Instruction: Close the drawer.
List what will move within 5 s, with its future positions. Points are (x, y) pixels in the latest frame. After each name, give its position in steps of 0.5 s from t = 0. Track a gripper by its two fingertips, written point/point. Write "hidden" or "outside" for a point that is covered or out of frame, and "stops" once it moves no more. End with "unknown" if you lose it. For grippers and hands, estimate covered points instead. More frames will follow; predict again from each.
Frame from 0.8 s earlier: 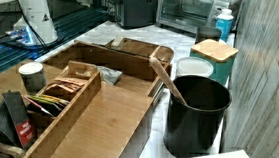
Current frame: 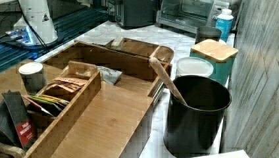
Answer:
robot gripper: outside outside (139, 49)/(141, 48) (139, 51)/(141, 50) (137, 54)/(139, 53) (133, 58)/(135, 57) (121, 70)/(123, 69) (107, 84)/(109, 82) (104, 87)/(106, 85) stops

